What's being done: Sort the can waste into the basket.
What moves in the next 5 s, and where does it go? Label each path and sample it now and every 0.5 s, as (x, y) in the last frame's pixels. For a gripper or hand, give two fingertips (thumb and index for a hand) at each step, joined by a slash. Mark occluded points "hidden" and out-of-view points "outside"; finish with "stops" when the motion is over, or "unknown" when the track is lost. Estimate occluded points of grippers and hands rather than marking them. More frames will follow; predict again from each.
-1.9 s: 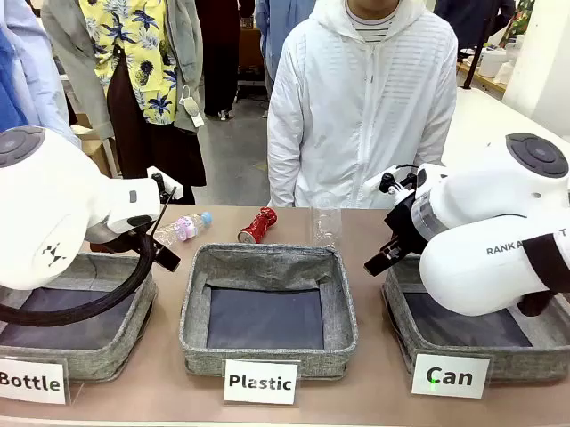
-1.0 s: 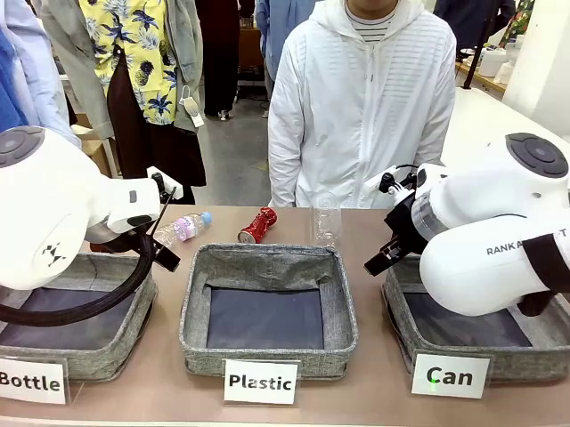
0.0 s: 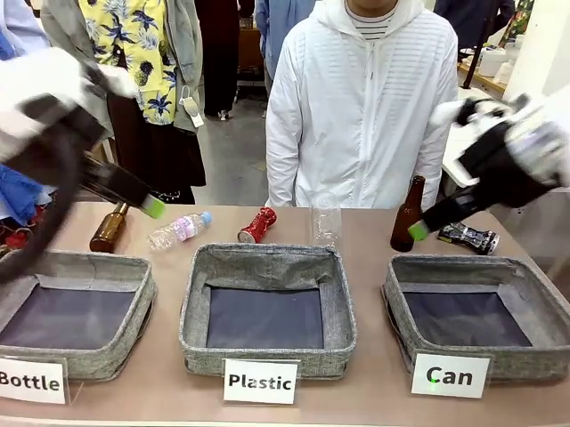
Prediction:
brown glass bottle: (408, 217) (408, 217) (408, 217) (407, 213) (361, 127) (329, 139) (260, 145) (147, 220) (104, 307) (101, 320) (89, 318)
hand on the left: outside outside outside (306, 199)/(302, 210) (346, 122)/(342, 130) (330, 148)/(335, 161) (269, 157)/(264, 173) (171, 229)/(135, 226) (132, 294)/(90, 296) (126, 275)/(91, 281) (183, 197)/(170, 202)
hand on the right: outside (411, 143)/(403, 139) (406, 174)/(407, 175) (402, 189)/(405, 193) (355, 93)/(354, 104) (318, 108)/(322, 111) (343, 146)/(344, 152) (376, 183)/(373, 192) outside outside outside
robot's left gripper: (134, 201)/(100, 190) outside outside outside outside (116, 208)/(85, 216) (139, 164)/(105, 177) outside outside outside outside
robot's right gripper: (463, 218)/(431, 230) (549, 225)/(554, 204) (535, 247)/(548, 214) (550, 250)/(562, 218) stops

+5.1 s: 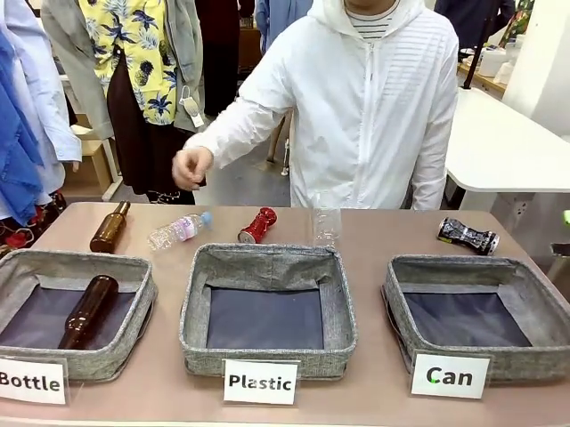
brown glass bottle: (110, 230) (110, 230) (110, 230) (91, 197) (42, 238) (40, 312) (40, 314) (50, 312) (57, 311) stops
hand on the left: (197, 179)/(190, 183) (141, 196)/(128, 196) (131, 226)/(118, 216) (113, 197)/(89, 186) (74, 225)/(33, 222) (65, 290)/(25, 288) (74, 265)/(43, 263) (161, 187)/(147, 192) (275, 175)/(264, 180) (337, 192)/(313, 211) (346, 217)/(323, 225)
robot's left gripper: outside (97, 167)/(62, 175) (163, 196)/(125, 196) outside outside outside outside outside (31, 165)/(12, 184) (170, 206)/(134, 203) (179, 203)/(142, 201)

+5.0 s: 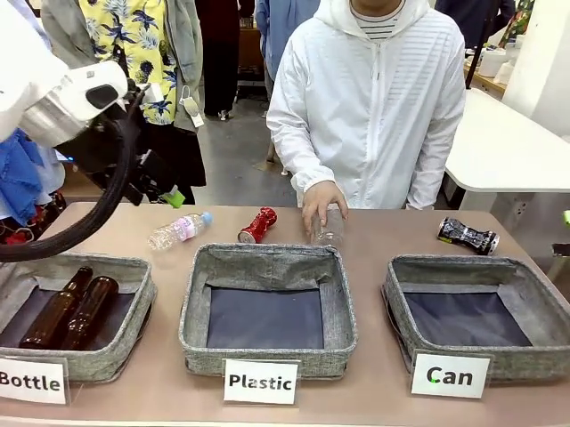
large clear plastic bottle: (328, 222) (349, 178) (311, 279) (301, 306) stops
small water bottle with blue cap: (179, 230) (179, 230) (179, 230) (179, 230) (179, 230) (179, 230) (179, 230) (179, 230) (177, 218) (190, 211) (217, 263)
hand on the left: (346, 217)/(323, 225) (371, 166)/(328, 187) (346, 270)/(295, 262) (339, 292)/(290, 282) (308, 251)/(274, 247) (271, 200)/(254, 202) (226, 188)/(209, 190) (193, 221)/(159, 216) (194, 224)/(157, 210) (216, 215)/(171, 199) (253, 238)/(206, 237)
robot's left gripper: (179, 203)/(142, 201) (233, 177)/(191, 184) (135, 153)/(107, 172) (30, 224)/(32, 242) (78, 195)/(66, 215) (177, 178)/(141, 189) (218, 194)/(177, 196) (75, 133)/(73, 155) outside/(3, 214) outside outside

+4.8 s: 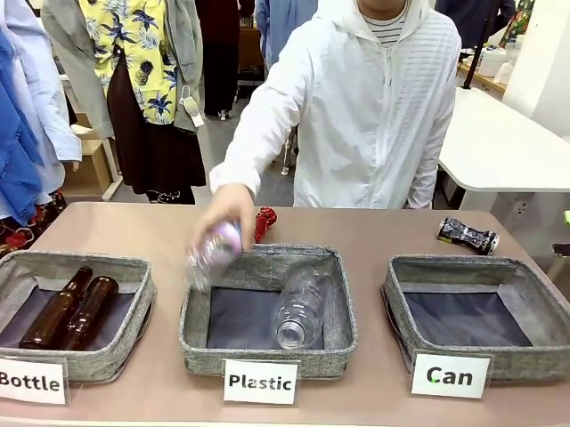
small water bottle with blue cap: (215, 253) (220, 279) (226, 306) (238, 321) (241, 320) (234, 321) stops
hand on the left: (247, 248)/(197, 246) (262, 223)/(219, 224) (278, 198)/(241, 202) (318, 137)/(316, 150) (312, 206)/(304, 213) outside outside outside outside outside outside
robot's left gripper: outside outside (54, 138)/(60, 171) (111, 155)/(95, 181) (215, 179)/(178, 190) (255, 213)/(211, 210) (259, 211)/(215, 207) (268, 215)/(230, 203) (264, 216)/(233, 200) (267, 220)/(236, 211) (277, 222)/(243, 218)

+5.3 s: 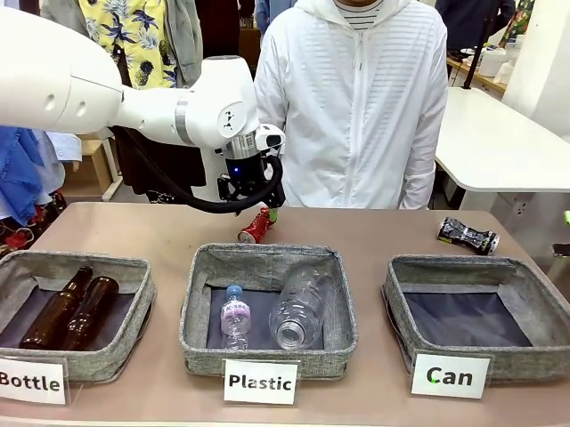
crushed red can: (257, 226) (257, 226) (257, 226) (257, 226) (257, 226) (257, 226) (256, 225) (249, 198) (206, 188) (157, 213) (260, 230)
robot's left gripper: (275, 222)/(242, 216) (271, 226)/(241, 217) (270, 225)/(241, 217) (273, 232)/(245, 225) (274, 240)/(245, 232) (261, 242)/(261, 242) (268, 241)/(260, 239) (263, 212)/(263, 212) (222, 204)/(222, 204) (166, 244)/(166, 244) (277, 253)/(277, 253)
robot's right gripper: (550, 250)/(562, 218) (550, 250)/(562, 218) (550, 250)/(562, 218) (550, 250)/(562, 218) (550, 250)/(562, 218) (550, 250)/(562, 218) (550, 250)/(562, 218) (550, 250)/(562, 218) (550, 250)/(562, 218) (550, 250)/(562, 218) outside

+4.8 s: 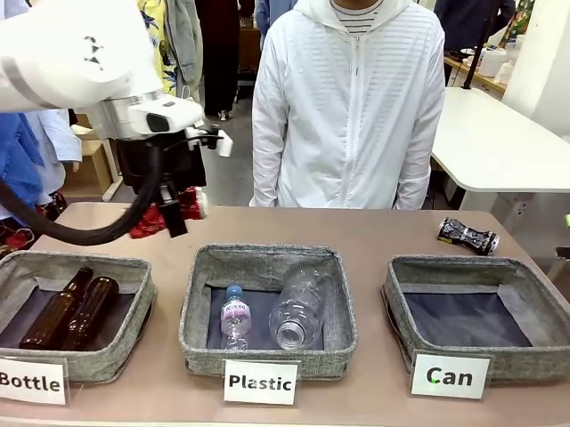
crushed red can: (166, 213) (402, 257) (471, 265) (469, 261) (490, 303) (505, 333) stops
robot's left gripper: (188, 241)/(188, 241) (428, 293)/(428, 293) (492, 295)/(492, 295) (487, 285)/(481, 277) (497, 292)/(477, 266) (467, 263)/(442, 232) (338, 164)/(310, 152) (291, 152)/(263, 150) (291, 152)/(263, 150) (260, 143)/(234, 152) (214, 124)/(194, 149)
robot's right gripper: (557, 254)/(567, 223) outside outside outside outside outside (558, 234)/outside (424, 229)/(424, 191) (427, 236)/(424, 195) stops

